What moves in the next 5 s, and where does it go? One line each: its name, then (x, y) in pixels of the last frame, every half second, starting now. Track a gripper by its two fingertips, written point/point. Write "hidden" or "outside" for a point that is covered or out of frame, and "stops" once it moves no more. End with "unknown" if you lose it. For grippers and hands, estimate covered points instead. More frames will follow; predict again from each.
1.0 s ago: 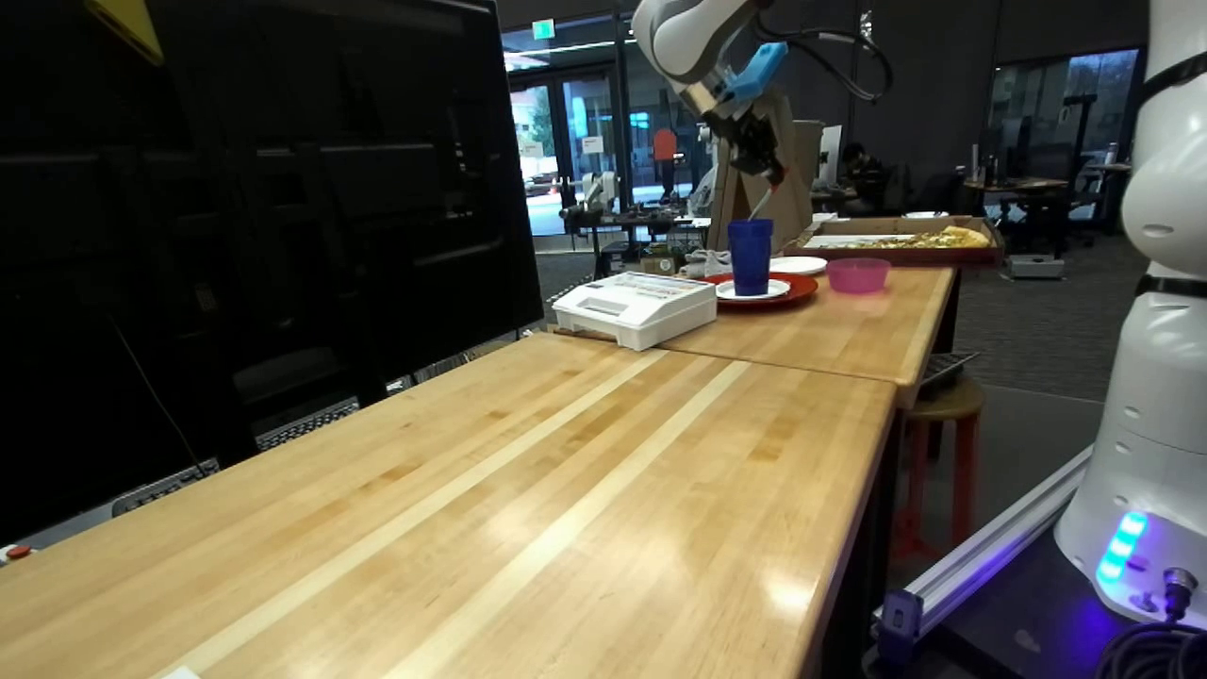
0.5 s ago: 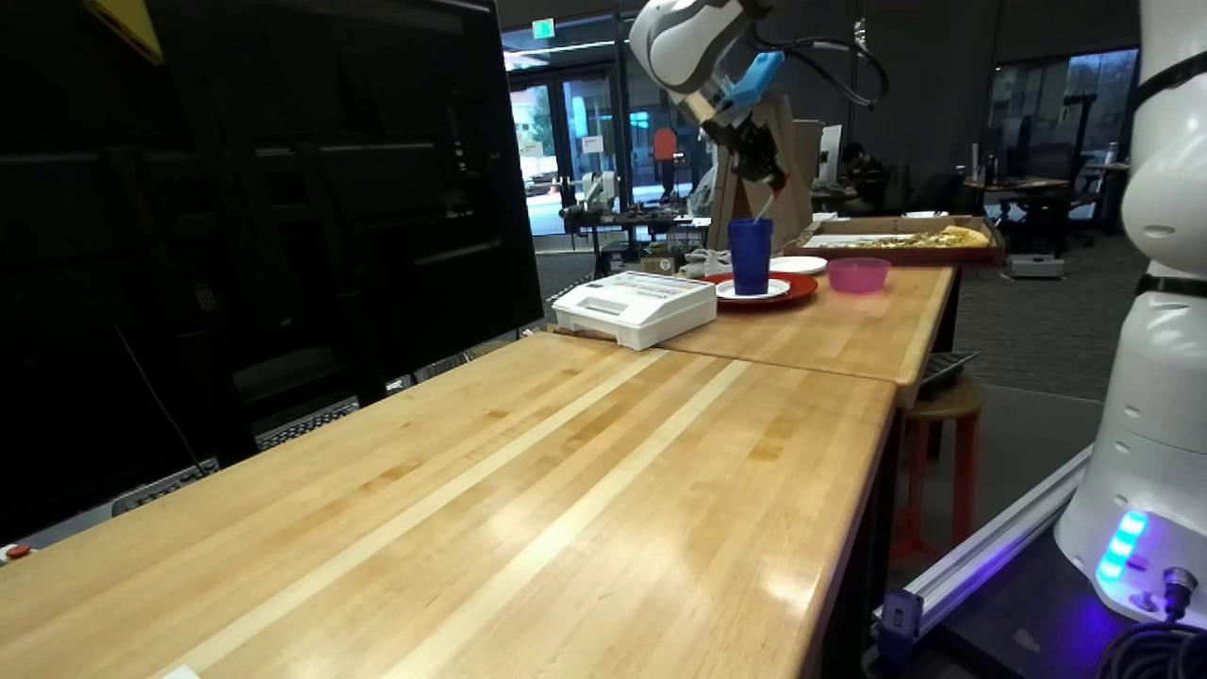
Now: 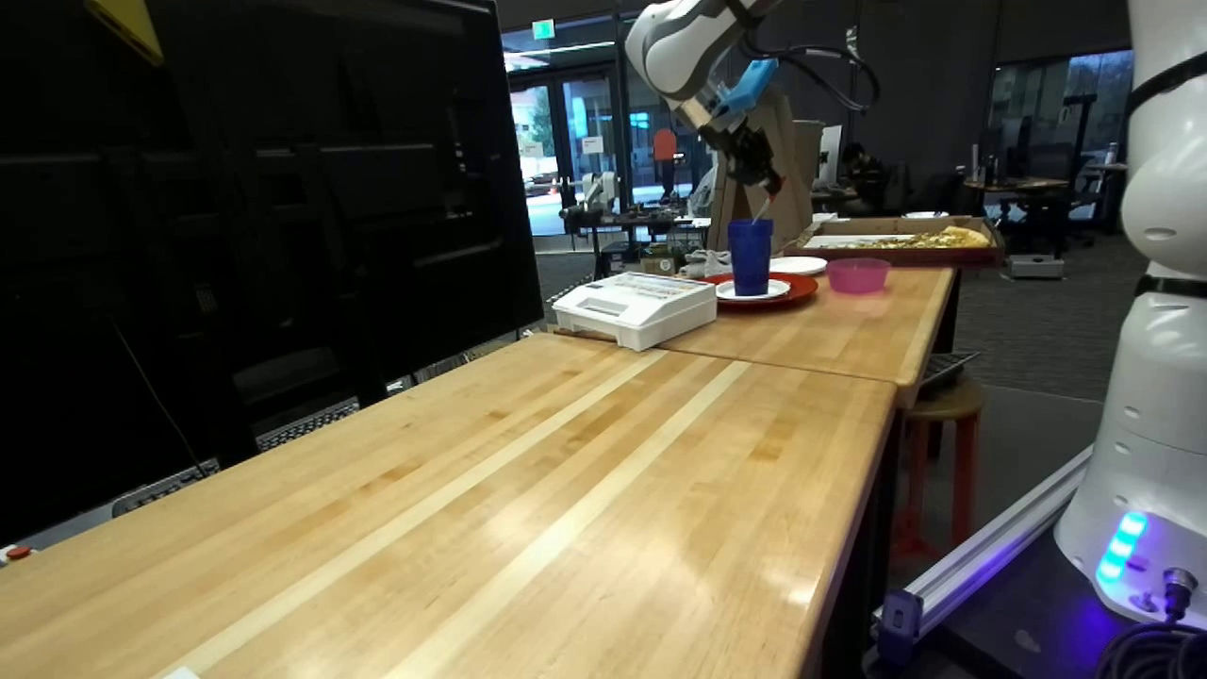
gripper: (781, 187)/(779, 192) (777, 187)/(775, 191) (771, 191)/(769, 196) (769, 198)/(768, 202) (770, 203)/(768, 208) (771, 198)/(766, 212) (769, 185)/(759, 212) (763, 169)/(751, 197) (751, 172)/(733, 200) (746, 205)/(719, 229) (748, 213)/(717, 234)

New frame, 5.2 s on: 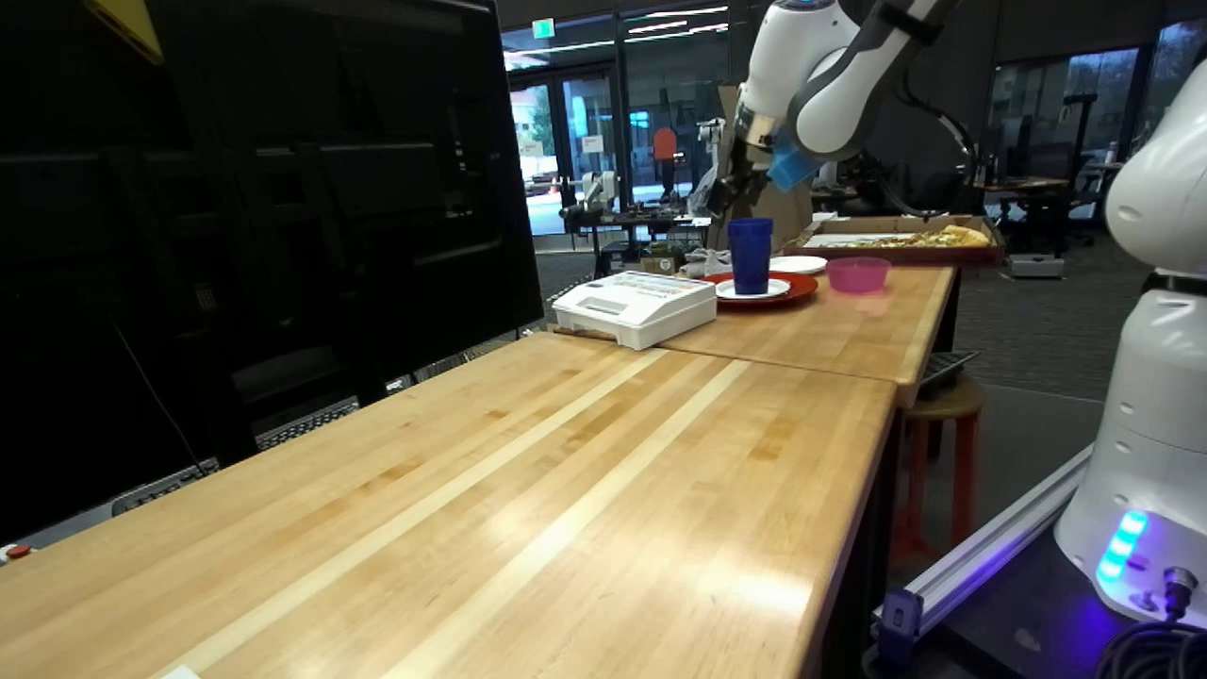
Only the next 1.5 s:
gripper: (749, 205)/(718, 225) (754, 186)/(721, 207) (763, 168)/(728, 192) (763, 169)/(728, 192)

